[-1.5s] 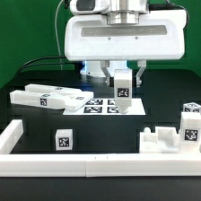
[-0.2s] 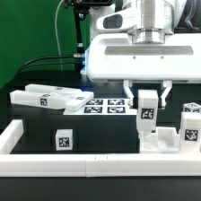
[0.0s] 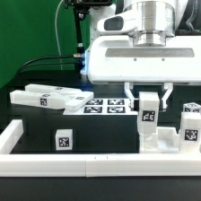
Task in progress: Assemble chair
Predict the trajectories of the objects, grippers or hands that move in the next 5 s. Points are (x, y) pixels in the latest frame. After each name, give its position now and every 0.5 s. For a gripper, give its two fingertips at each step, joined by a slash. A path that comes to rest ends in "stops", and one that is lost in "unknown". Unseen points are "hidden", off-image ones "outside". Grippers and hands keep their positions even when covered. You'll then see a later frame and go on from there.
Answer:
white chair leg: (148, 115) (152, 121) (155, 126) (154, 127) (153, 127) (153, 127) (151, 127) (152, 126) (154, 127) stops
white chair leg: (191, 133) (191, 131) (191, 130) (191, 130) (191, 129) (192, 129) (192, 130) (193, 131) (194, 133) stops
gripper: (139, 110)/(156, 111) (143, 117)/(160, 117) (146, 123)/(163, 123) (142, 122)/(164, 123) (131, 120)/(171, 121) (131, 120)/(171, 120) (142, 120)/(161, 121) (143, 118)/(157, 121) (147, 118)/(152, 122) (157, 118)/(156, 122) (146, 116)/(168, 124)

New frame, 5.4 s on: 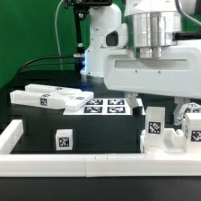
white chair leg: (155, 128) (155, 128) (155, 129) (154, 130) (154, 130) (154, 130) (155, 130) (158, 131) (157, 131) stops
gripper: (140, 117)/(171, 123) (144, 120)/(170, 123) (151, 121)/(163, 125) (152, 121)/(153, 126) (151, 118)/(164, 128) (141, 120)/(171, 127) (145, 122)/(164, 126) (153, 122)/(156, 128) (153, 122)/(155, 128) (145, 118)/(171, 127) (134, 123)/(174, 126)

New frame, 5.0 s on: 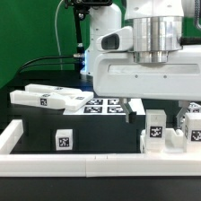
gripper: (134, 123)/(174, 126) (146, 124)/(161, 127) (148, 124)/(151, 129) (149, 122)/(148, 131) (141, 119)/(161, 131) (139, 121)/(174, 129) (149, 123)/(162, 128) (155, 123)/(154, 129) (154, 119)/(159, 133) (144, 120)/(168, 131) (144, 124)/(175, 130)

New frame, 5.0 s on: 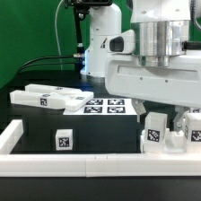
gripper: (144, 124)/(175, 130) (152, 125)/(162, 130) (157, 125)/(155, 132) (152, 122)/(164, 134) (143, 122)/(172, 131) (143, 125)/(170, 129) (148, 124)/(157, 129) (152, 123)/(152, 130) (150, 121)/(147, 128) (154, 102)/(150, 116) (154, 103)/(150, 117)

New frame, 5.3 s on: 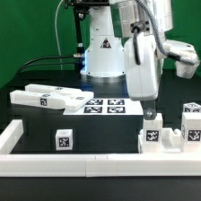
white chair leg: (153, 134) (153, 134) (153, 134) (153, 134) (153, 134) (153, 134) (153, 134) (153, 134) (150, 133) (144, 121) (137, 95)
white chair seat: (170, 145) (170, 145) (170, 145) (170, 145) (170, 145) (170, 145) (170, 145) (170, 145) (169, 144) (165, 132) (158, 106)
white chair leg: (193, 133) (193, 133) (193, 133) (193, 133) (193, 133) (193, 133) (193, 133) (193, 133) (191, 133) (186, 122) (178, 96)
gripper: (153, 103)/(151, 117) (148, 99)/(164, 109) (140, 100)/(171, 105) (125, 102)/(161, 102) (125, 111)/(162, 112) (131, 135)/(166, 139) (122, 138)/(157, 142) (120, 145)/(155, 149) (130, 146)/(147, 148) (137, 147)/(140, 147) (129, 119)/(130, 119)

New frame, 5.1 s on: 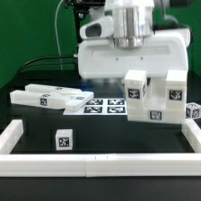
white chair leg: (136, 90) (141, 97) (142, 104) (139, 122) (141, 129) (136, 129) (132, 129) (138, 130) (137, 132) (142, 136) (147, 140)
white chair seat: (156, 100) (159, 101) (160, 103) (157, 113) (158, 118) (156, 118) (155, 119) (155, 120) (154, 121) (159, 124) (165, 126)
white chair leg: (176, 91) (182, 101) (182, 111) (178, 128) (179, 134) (174, 136) (170, 137) (174, 138) (173, 138) (179, 141) (185, 143)
gripper: (131, 109)/(132, 109) (126, 96)/(127, 96) (137, 95)/(139, 95) (130, 106)/(132, 106) (130, 109)/(132, 109) (130, 110)/(132, 110) (130, 108)/(132, 109) (130, 111)/(132, 111) (128, 113)/(129, 113) (134, 113)/(135, 114) (141, 115)/(143, 115)

